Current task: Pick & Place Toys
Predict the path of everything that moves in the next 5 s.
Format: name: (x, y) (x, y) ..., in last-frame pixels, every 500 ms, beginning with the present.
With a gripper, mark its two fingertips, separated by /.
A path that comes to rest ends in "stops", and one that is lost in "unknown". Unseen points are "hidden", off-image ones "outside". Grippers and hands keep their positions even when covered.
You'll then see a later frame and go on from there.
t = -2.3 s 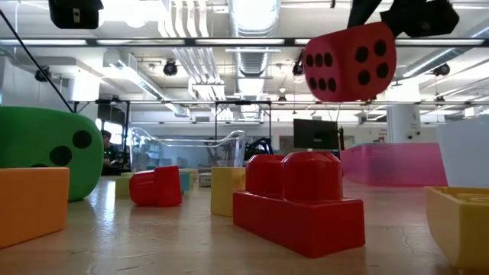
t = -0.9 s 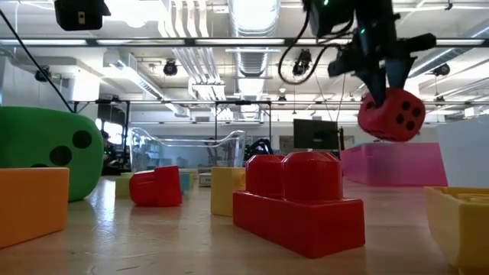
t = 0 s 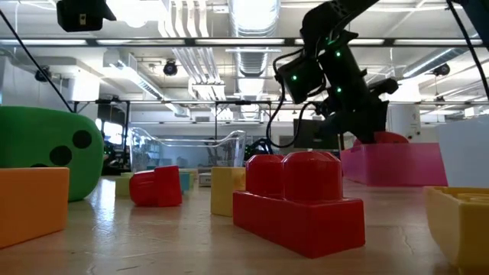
robot's left gripper: (114, 20)/outside (114, 20)/outside (114, 20)/outside (114, 20)/outside (114, 20)/outside (104, 27)/(106, 1) (75, 28)/(75, 1) (64, 23)/outside stops
robot's right gripper: (374, 149)/(382, 142) (375, 155)/(381, 148) (368, 154)/(382, 141) (362, 153)/(384, 135) (347, 119)/(374, 109) (267, 77)/(292, 97) (235, 85)/(251, 112) (234, 158)/(250, 167) (242, 170)/(250, 171) (244, 184)/(252, 182) (249, 186)/(252, 183)

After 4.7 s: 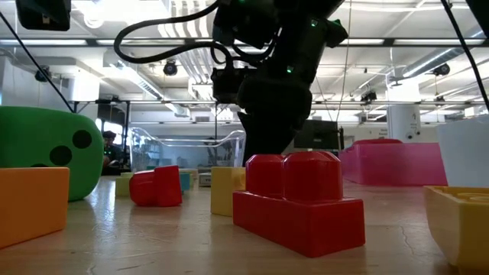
robot's left gripper: (65, 24)/outside (65, 23)/outside (65, 23)/outside (65, 24)/outside (65, 24)/outside (67, 24)/outside (74, 28)/(73, 2) (81, 21)/outside stops
robot's right gripper: (244, 184)/(251, 181) (256, 192)/(258, 190) (256, 193)/(258, 190) (256, 164)/(259, 165) (312, 85)/(314, 93) (385, 79)/(392, 86) (482, 61)/outside outside outside outside outside

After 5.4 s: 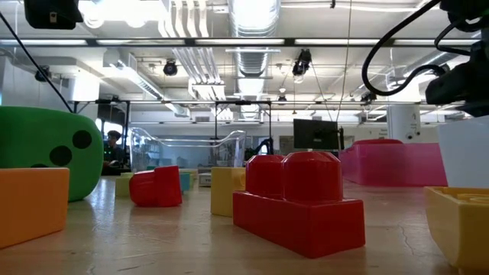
robot's left gripper: (80, 22)/outside (80, 22)/outside (80, 22)/outside (79, 21)/outside (154, 45)/(164, 22) (214, 85)/(231, 71) (218, 119)/(239, 110) (214, 124)/(239, 115) (209, 142)/(248, 130) (206, 166)/(248, 158) (201, 169)/(243, 163)
robot's right gripper: outside outside outside outside (465, 78)/outside (430, 74)/(474, 80) (415, 60)/(448, 69) (413, 58)/(437, 67) (412, 57)/(434, 66) (411, 55)/(431, 66) (409, 53)/(428, 65)

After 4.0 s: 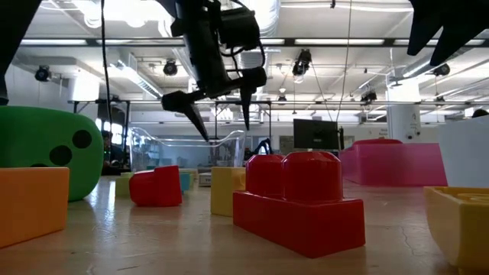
white card box: (217, 180) (218, 180) (219, 180) (219, 180) (219, 180) (219, 180) (210, 180) (202, 180) (201, 170) (204, 135) (193, 99)
robot's left gripper: (209, 142)/(248, 130) (206, 166)/(248, 158) (201, 169)/(243, 163) (206, 174)/(248, 166) (208, 184)/(249, 177) (202, 186)/(244, 182) (191, 187)/(223, 187) (185, 187)/(217, 188) (189, 174)/(220, 172) (196, 142)/(226, 134) (180, 99)/(209, 90)
robot's right gripper: (412, 57)/(434, 66) (411, 55)/(431, 66) (409, 53)/(428, 65) (408, 52)/(427, 65) (407, 52)/(426, 64) (407, 50)/(424, 64) (407, 49)/(423, 64) stops

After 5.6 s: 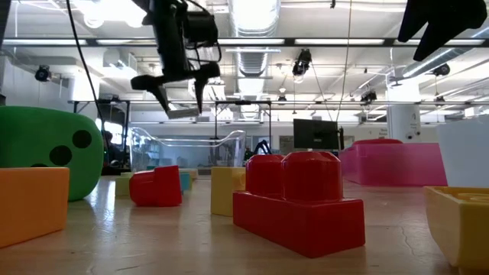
white card box: (183, 113) (182, 133) (177, 150) (172, 158) (173, 162) (178, 165) stops
robot's left gripper: (173, 118)/(199, 113) (171, 141)/(198, 139) (163, 153)/(191, 152) (160, 164)/(189, 162) (162, 164)/(190, 162) (166, 160)/(195, 157) (169, 155)/(197, 151) (168, 135)/(196, 131) (174, 92)/(199, 77) (140, 34)/outside outside
robot's right gripper: (401, 44)/(417, 61) (399, 41)/(416, 60) (399, 41)/(415, 60) (399, 41)/(415, 60) (399, 41)/(415, 60) (399, 41)/(415, 60) (399, 41)/(415, 60) (398, 40)/(414, 60) (391, 13)/(403, 47) (360, 14)/(391, 59) (266, 16)/(325, 60)

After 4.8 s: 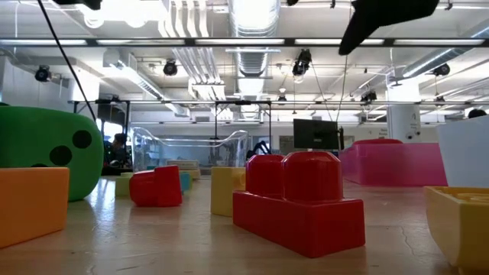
red two-stud block: (298, 203) (298, 203) (298, 203) (298, 203) (301, 203) (303, 203) (317, 165) (339, 104) (362, 42) (406, 37) (456, 45)
robot's left gripper: (98, 10)/outside outside outside outside outside outside stops
robot's right gripper: (296, 7)/(345, 52) (239, 57)/(313, 93) (231, 103)/(318, 129) (232, 130)/(322, 152) (243, 158)/(333, 174) (274, 184)/(324, 188) (293, 199)/(321, 200) (294, 119)/(316, 128) (340, 17)/(356, 29) (424, 18)/(438, 23) (483, 26)/outside

